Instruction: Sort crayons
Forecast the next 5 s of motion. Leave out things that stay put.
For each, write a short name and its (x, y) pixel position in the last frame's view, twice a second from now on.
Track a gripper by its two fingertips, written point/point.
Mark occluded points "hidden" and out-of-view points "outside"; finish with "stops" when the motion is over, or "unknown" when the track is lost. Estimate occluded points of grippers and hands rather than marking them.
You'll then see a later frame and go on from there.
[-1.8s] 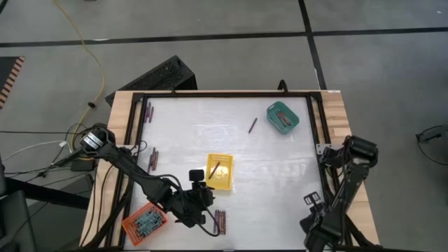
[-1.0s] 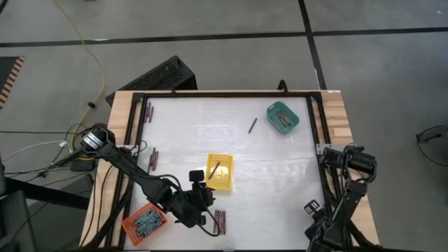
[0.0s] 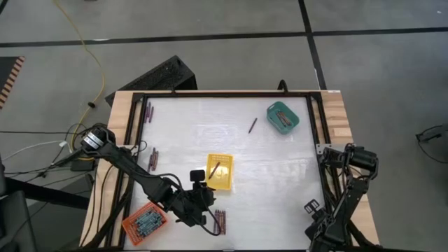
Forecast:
left gripper: (216, 189)/(216, 199) (216, 190)/(216, 200) (215, 190)/(215, 200) (203, 197)/(203, 207) (192, 207)/(193, 216) (190, 212)/(190, 222) (191, 211)/(192, 221) (196, 214)/(194, 224) (206, 219)/(200, 226) (213, 221)/(205, 226) (216, 221)/(209, 225)
right gripper: (316, 232)/(319, 235) (310, 232)/(313, 234) (289, 228)/(292, 230) (252, 212)/(255, 214) (224, 192)/(226, 194) (218, 178)/(221, 180) (217, 173)/(222, 176) (227, 188)/(233, 193) (251, 218)/(258, 222) (266, 230)/(273, 234) (271, 232)/(278, 237)

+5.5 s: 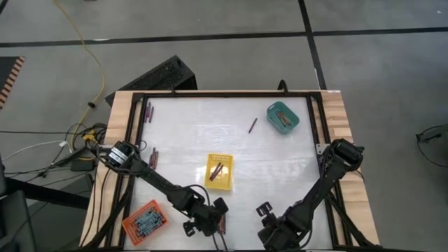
left gripper: (218, 221)/(211, 225) (217, 223)/(212, 225) (216, 222)/(214, 223) (216, 219)/(214, 220) (218, 206)/(215, 207) (222, 188)/(220, 189) (223, 177)/(221, 179) (223, 176)/(221, 177) stops

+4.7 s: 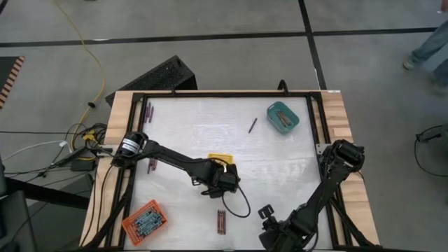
left gripper: (225, 173)/(222, 174) (227, 174)/(220, 176) (234, 174)/(227, 178) (217, 182)/(212, 188) (200, 191)/(198, 198) (183, 200)/(183, 208) (178, 190)/(179, 197) (181, 187)/(184, 194) (186, 186)/(188, 193) stops
right gripper: (272, 235)/(279, 239) (272, 235)/(279, 239) (259, 225)/(265, 235) (257, 211)/(262, 222) (255, 198)/(260, 209) (253, 184)/(258, 196) (250, 165)/(256, 174) (247, 140)/(255, 145) (248, 126)/(255, 130) (249, 123)/(254, 126) (246, 128)/(249, 130)

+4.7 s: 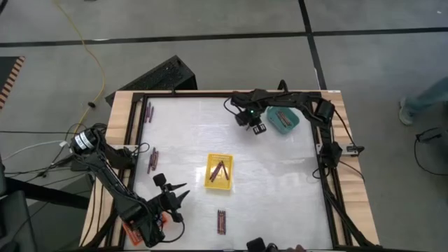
purple crayon: (251, 124) hidden hidden hidden hidden hidden hidden hidden (221, 175) stops
left gripper: (188, 183)/(190, 190) (188, 185)/(191, 192) (189, 187)/(191, 193) (189, 189)/(191, 195) (188, 193)/(190, 200) (188, 195)/(189, 202) (185, 191)/(187, 199) (172, 175)/(176, 181) (158, 159)/(165, 164) (152, 154)/(160, 159) (151, 155)/(159, 159)
right gripper: (249, 123)/(252, 125) (244, 130)/(247, 133) (239, 138)/(242, 140) (234, 145)/(237, 147) (226, 169)/(228, 171) (220, 175)/(223, 176) (221, 173)/(225, 176) (231, 171)/(236, 175) (240, 168)/(246, 174) (251, 179)/(257, 186) (254, 184)/(261, 191)

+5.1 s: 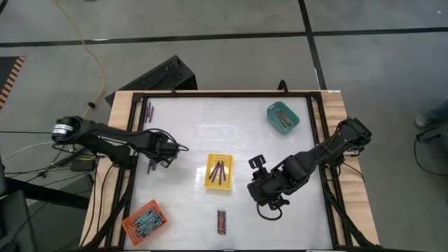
reddish-brown crayon: (153, 160) (153, 160) (153, 160) (153, 160) (165, 160) (172, 154) (201, 158) (214, 164) (217, 171) (218, 174) (219, 176)
brown crayon: (156, 160) (156, 160) (156, 160) (155, 160) (162, 165) (167, 176) (171, 184) (174, 190) (176, 193) (177, 196) (178, 197)
left gripper: (151, 155)/(159, 159) (151, 156)/(159, 159) (151, 156)/(158, 159) (152, 155)/(156, 157) (166, 155)/(169, 157) (172, 151)/(175, 153) (204, 154)/(204, 157) (217, 161)/(216, 164) (218, 168)/(217, 171) (219, 173)/(219, 176) (220, 176)/(219, 178)
right gripper: (255, 184)/(261, 192) (256, 186)/(262, 194) (257, 189)/(264, 196) (258, 189)/(264, 197) (258, 189)/(264, 197) (252, 190)/(256, 200) (238, 179)/(240, 189) (227, 173)/(227, 184) (218, 172)/(218, 184) (212, 172)/(211, 185) (211, 173)/(209, 184)

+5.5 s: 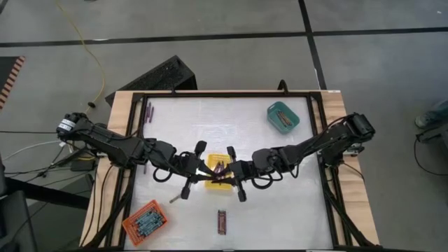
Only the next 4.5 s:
reddish-brown crayon: (219, 176) (218, 175) (234, 160) hidden hidden hidden hidden hidden (278, 123) (278, 123)
left gripper: (220, 176)/(219, 178) (219, 175)/(218, 178) (215, 169)/(216, 186) (223, 202)/(221, 214) (222, 207)/(220, 219) (220, 212)/(219, 224) (214, 208)/(213, 220) (188, 181)/(191, 191) (176, 186)/(181, 195) (176, 193)/(183, 198)
right gripper: (213, 176)/(211, 182) (213, 178)/(212, 181) (233, 157)/(233, 160) (276, 121)/(278, 123) (276, 121)/(279, 123) (276, 120)/(280, 123) (276, 120)/(281, 124) (272, 131)/(278, 137) (265, 165)/(267, 174) (265, 179)/(267, 188)

